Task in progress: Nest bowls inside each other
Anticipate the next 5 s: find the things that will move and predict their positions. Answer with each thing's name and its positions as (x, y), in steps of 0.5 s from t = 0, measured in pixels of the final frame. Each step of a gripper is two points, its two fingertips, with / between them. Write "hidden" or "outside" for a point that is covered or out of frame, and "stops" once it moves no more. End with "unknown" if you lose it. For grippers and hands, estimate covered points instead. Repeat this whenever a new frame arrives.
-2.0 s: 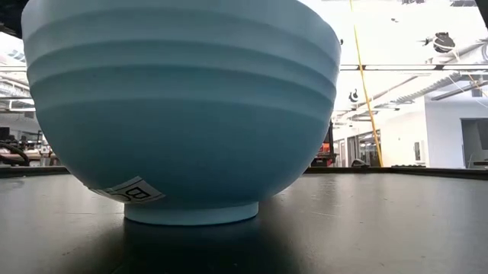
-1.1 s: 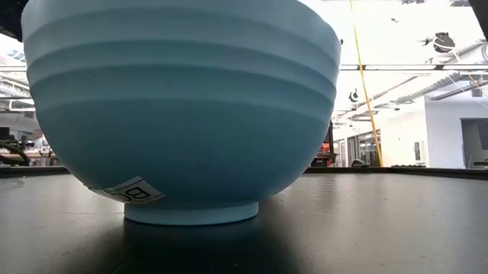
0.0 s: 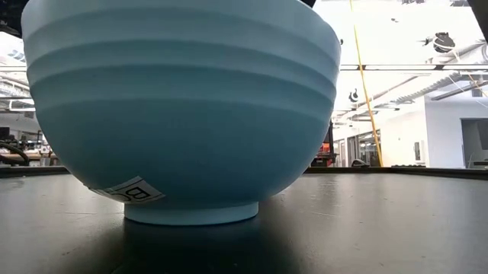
left gripper: (65, 36)/(61, 31) (65, 36)/(61, 31) (65, 35)/(61, 31) (65, 36)/(61, 31) (73, 31)/(70, 26) (85, 48)/(82, 44) (91, 64)/(87, 60) (85, 71)/(82, 67) (80, 72)/(76, 67) (69, 38)/(65, 32) outside
right gripper: (267, 27)/(271, 30) (268, 28)/(273, 32) (267, 28)/(272, 31) outside outside (348, 28)/(372, 56) (364, 63)/(391, 84) (368, 83)/(398, 110) (368, 87)/(399, 115) (368, 89)/(399, 116) (368, 92)/(400, 118)

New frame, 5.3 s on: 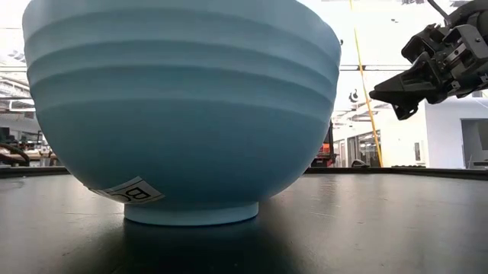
light blue bowl: (181, 104) (181, 104) (181, 104) (181, 104) (181, 104) (181, 104) (181, 104) (181, 104) (175, 104) (143, 82) (111, 49)
right gripper: (369, 94)/(400, 119) (369, 94)/(400, 119) (370, 94)/(400, 119) (371, 96)/(401, 120) (371, 96)/(401, 120) (372, 99)/(402, 122) (373, 102)/(402, 123) stops

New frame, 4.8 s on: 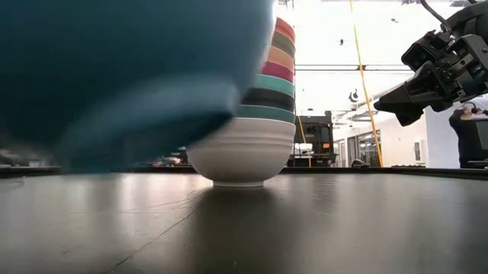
light blue bowl: (111, 49) hidden (80, 0) hidden hidden hidden (207, 0) (212, 3) (218, 7) (216, 15) (227, 23)
right gripper: (374, 105)/(403, 126) (373, 102)/(402, 124) (373, 102)/(402, 124) (372, 99)/(401, 122) (370, 95)/(400, 119) stops

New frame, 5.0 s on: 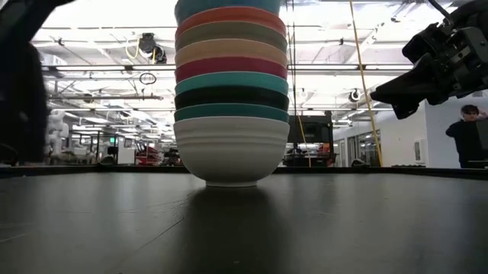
light blue bowl: (227, 23) (228, 17) (225, 27) (227, 29) (228, 28) (225, 25) (220, 21) (216, 19) (219, 20) (221, 22) (224, 26)
stack of multicoloured bowls: (231, 97) (231, 97) (228, 96) (230, 95) (233, 95) (230, 93) (224, 92) (220, 91) (223, 91) (226, 92) (229, 93)

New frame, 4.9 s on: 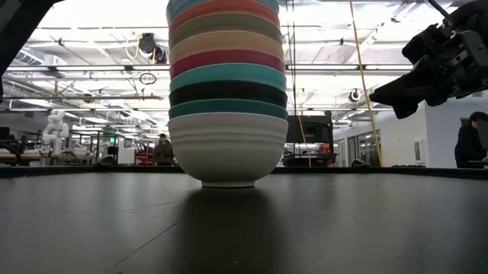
light blue bowl: (223, 23) (228, 40) (228, 40) (228, 40) (228, 40) (228, 40) (228, 38) (228, 36) (228, 35) stops
left gripper: outside (221, 21)/(236, 19) outside outside (135, 61)/(135, 48) (125, 77)/(124, 67) (124, 74)/(121, 63) (125, 72)/(122, 59) (124, 71)/(120, 59) (118, 69)/(113, 56) (115, 67)/(108, 54)
right gripper: (369, 97)/(400, 118) (369, 97)/(400, 118) (369, 99)/(399, 119) (346, 59)/(376, 84) (306, 34)/(338, 61) (266, 14)/(298, 43) (256, 20)/(288, 47) (247, 18)/(281, 42) (231, 20)/(261, 42) (225, 24)/(250, 42) (221, 27)/(242, 41)

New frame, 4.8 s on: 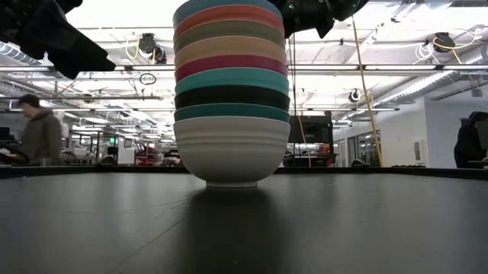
left gripper: (115, 68)/(108, 54) (115, 67)/(108, 54) (115, 67)/(109, 54) (115, 67)/(109, 54) (116, 68)/(110, 55) (117, 69)/(111, 57) (117, 70)/(109, 58) (112, 76)/(98, 60) (108, 81)/(87, 61) (105, 89)/(85, 65) (105, 97)/(87, 70)
right gripper: (221, 27)/(244, 42) (221, 27)/(240, 40) (221, 19)/(235, 28) (221, 19)/(234, 27) outside outside outside outside (331, 73)/(361, 99) (339, 71)/(368, 100) (351, 72)/(378, 104)

